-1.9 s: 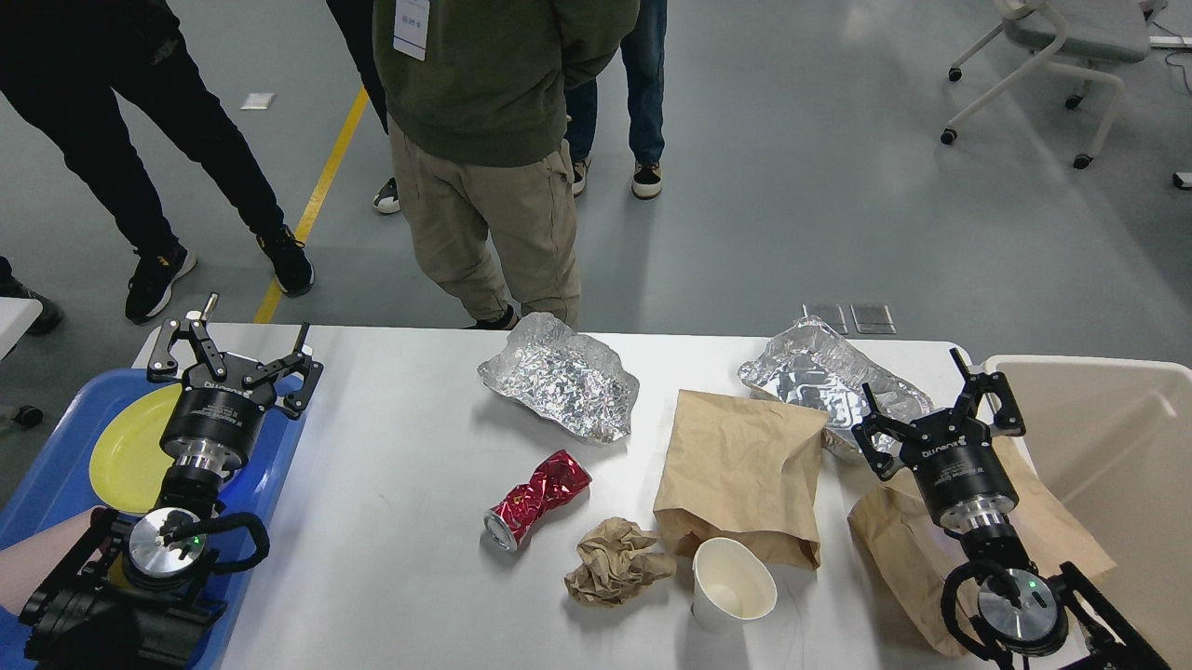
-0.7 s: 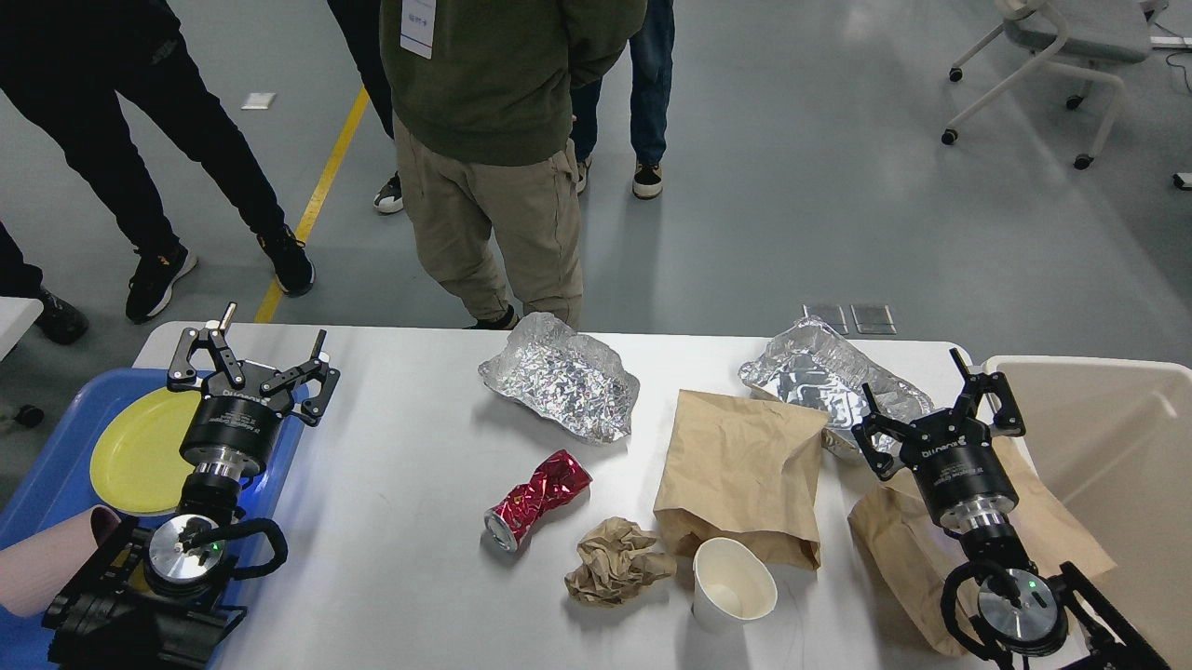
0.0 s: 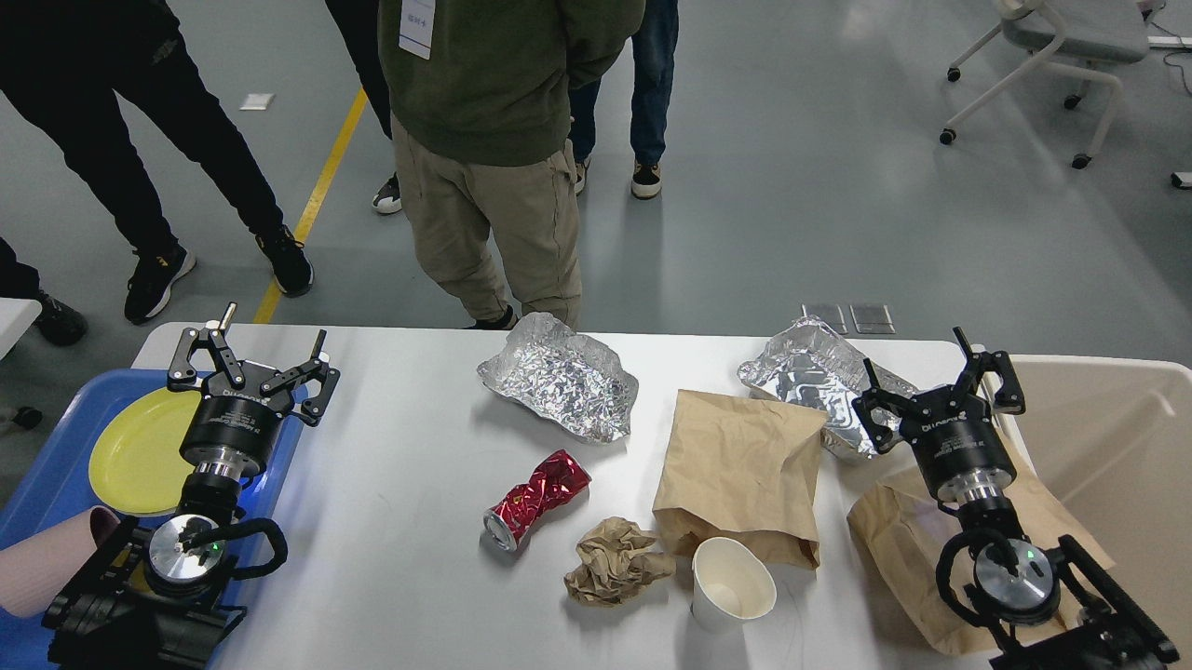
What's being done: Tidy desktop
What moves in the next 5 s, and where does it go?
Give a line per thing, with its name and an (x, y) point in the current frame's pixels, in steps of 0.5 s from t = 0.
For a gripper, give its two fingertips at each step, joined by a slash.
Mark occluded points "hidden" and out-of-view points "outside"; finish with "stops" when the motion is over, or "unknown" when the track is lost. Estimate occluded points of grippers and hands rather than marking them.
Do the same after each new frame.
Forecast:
robot's right gripper: (950, 325)/(869, 355) (981, 290)/(899, 323) (988, 293)/(907, 328) (960, 291)/(883, 331) (970, 278)/(906, 335) (925, 269)/(958, 335) (872, 335)/(965, 363) (905, 433)/(1025, 438) (913, 443)/(1031, 451) (933, 467)/(1045, 481) (943, 475)/(1044, 501)

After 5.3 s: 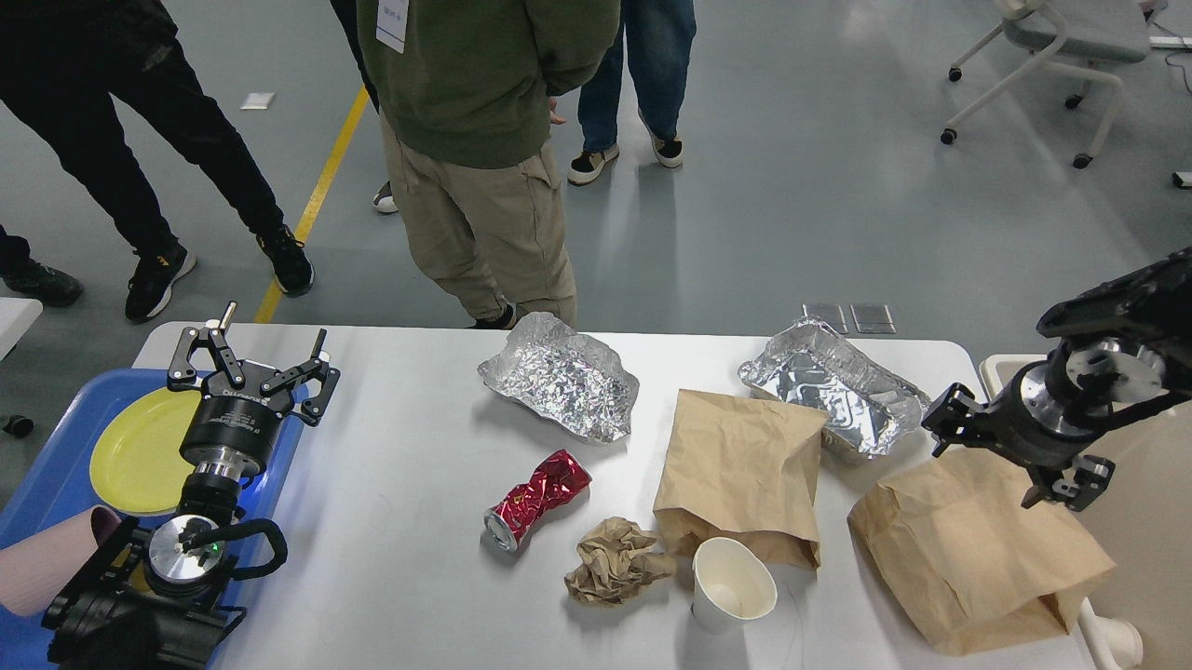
brown paper bag: (980, 543) (978, 559) (967, 591) (959, 600) (1008, 551) (1074, 488) (1124, 443) (1159, 495) (1151, 540) (1146, 552) (1132, 559)
robot's right gripper: (943, 455)/(1027, 497) (887, 472)/(954, 521) (897, 537)/(922, 556) (899, 551)/(899, 551) (935, 519)/(935, 519) (1034, 423)/(1034, 423) (1110, 408)/(1110, 408) (1189, 478)/(1189, 478) (1158, 540)/(1158, 540) (1097, 518)/(1173, 566) (1107, 503)/(1187, 553)

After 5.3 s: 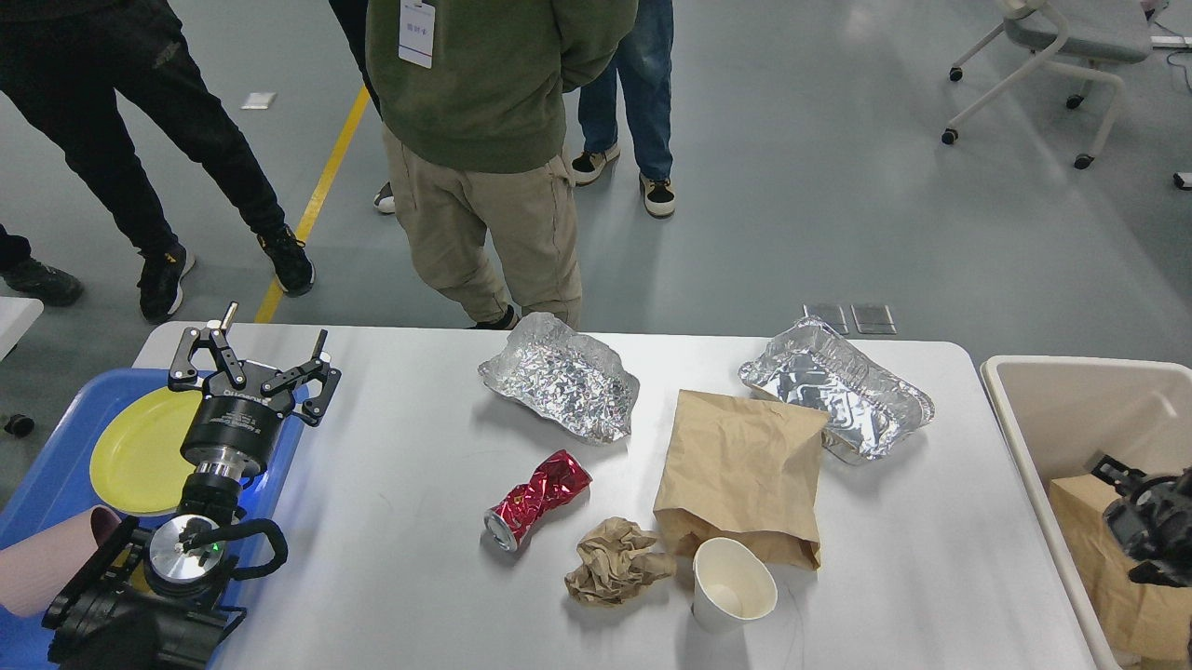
brown paper bag: (1123, 564) (1101, 521) (1097, 512) stops
brown paper bag: (741, 476) (741, 476) (741, 476) (741, 476) (741, 476) (741, 476) (739, 480) (740, 492) (740, 503) (735, 488) (753, 412)
robot's right gripper: (1123, 475)/outside (1086, 427)/(1169, 470) (1020, 363)/(1119, 384) (890, 365)/(1005, 356) (813, 394)/(923, 392) (766, 416)/(857, 420) (758, 469)/(833, 482) (738, 502)/(792, 517) (758, 521)/(758, 521) (763, 511)/(763, 511) (792, 400)/(792, 400)

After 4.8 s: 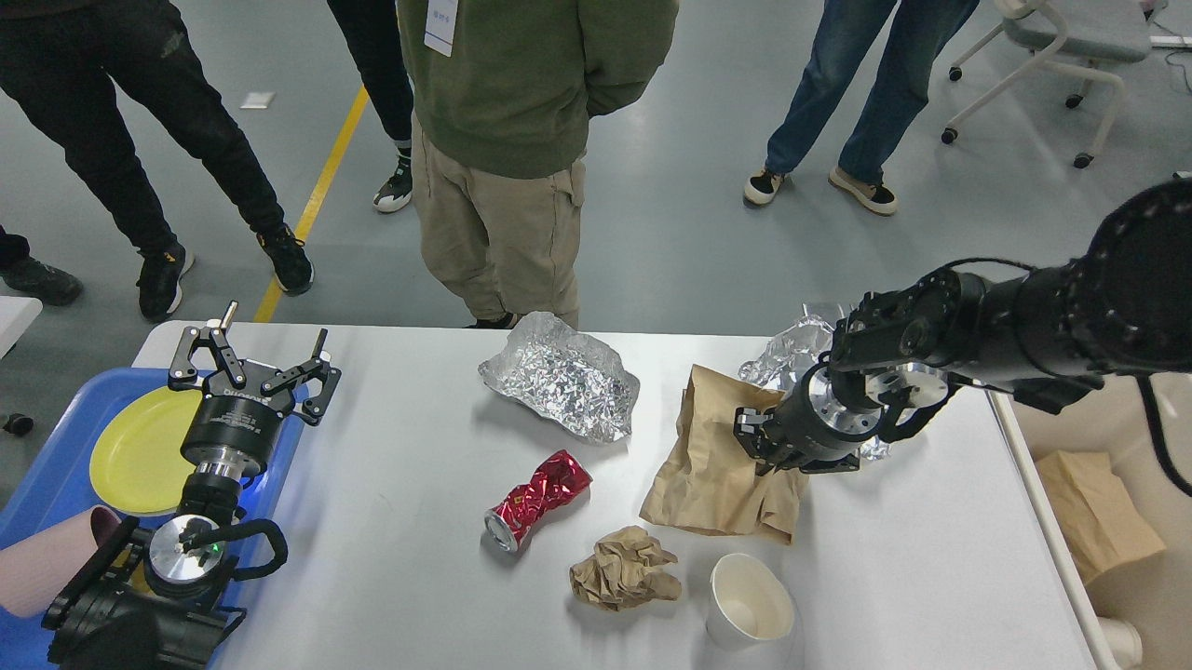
brown paper bag: (730, 460) (808, 365) (906, 287) (1112, 297) (1159, 435) (1144, 525) (1136, 551) (1125, 605) (1123, 616) stops
robot's right gripper: (764, 467)/(764, 467) (871, 312)/(871, 312) (958, 296)/(958, 296) (1190, 316)/(1190, 316) outside outside (1150, 551)/outside (1146, 518)/outside (1067, 388)/(1157, 420) (905, 279)/(1001, 290) (850, 258)/(950, 261)

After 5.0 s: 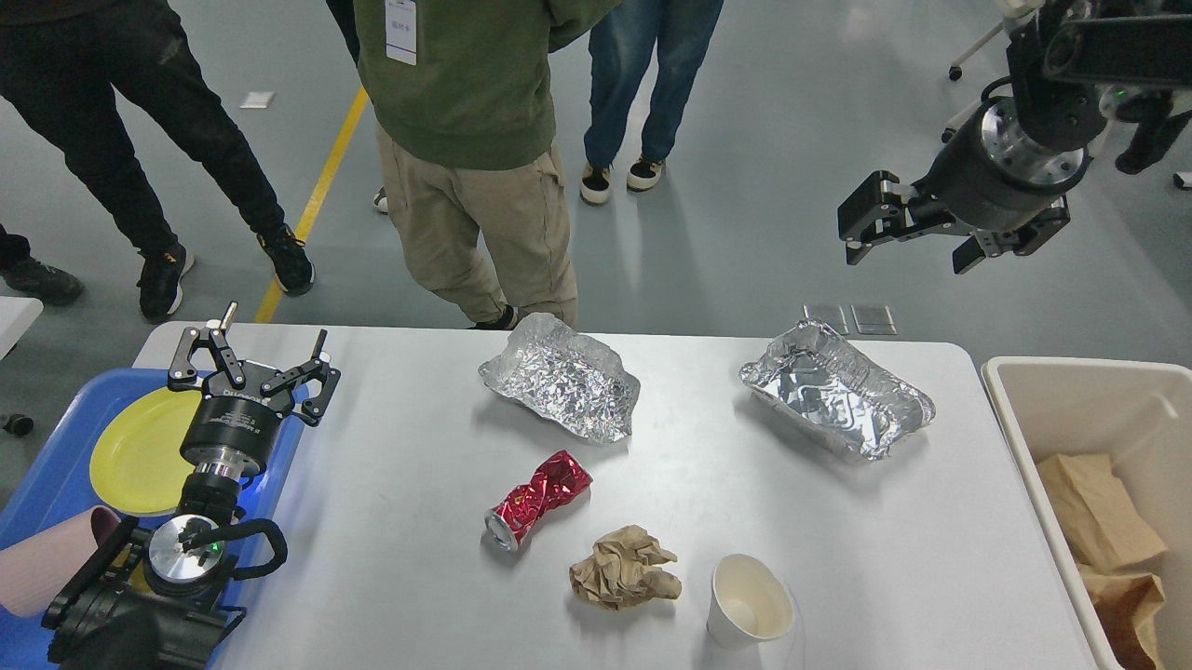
rectangular foil tray: (836, 389) (836, 389) (836, 389) (836, 389) (836, 389) (836, 389) (835, 390) (827, 397) (829, 383) (848, 361) (881, 365)
robot's right gripper: (850, 258)/(951, 261) (809, 366)/(922, 359) (804, 365)/(911, 363) (836, 352)/(916, 389) (858, 402)/(917, 449) (864, 413)/(913, 458) (880, 433)/(893, 444) (884, 453)/(884, 453) (894, 429)/(894, 429) (946, 379)/(946, 379) (991, 388)/(991, 388)

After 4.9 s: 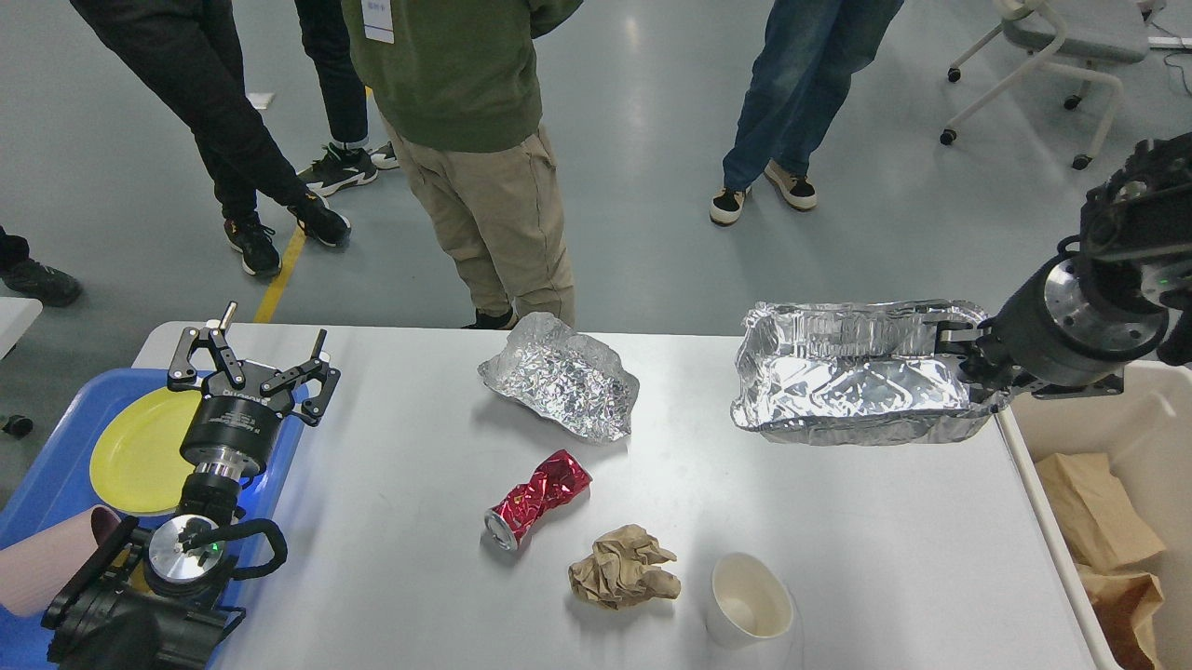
rectangular foil tray: (864, 372) (948, 340) (1101, 362) (1137, 426) (1125, 481) (1133, 515) (1138, 546) (1112, 548) stops
robot's right gripper: (983, 390)/(983, 390) (1051, 369)/(1051, 369) outside outside outside outside outside outside (1076, 364)/(1179, 383) (863, 366)/(971, 352) (847, 361)/(956, 365)

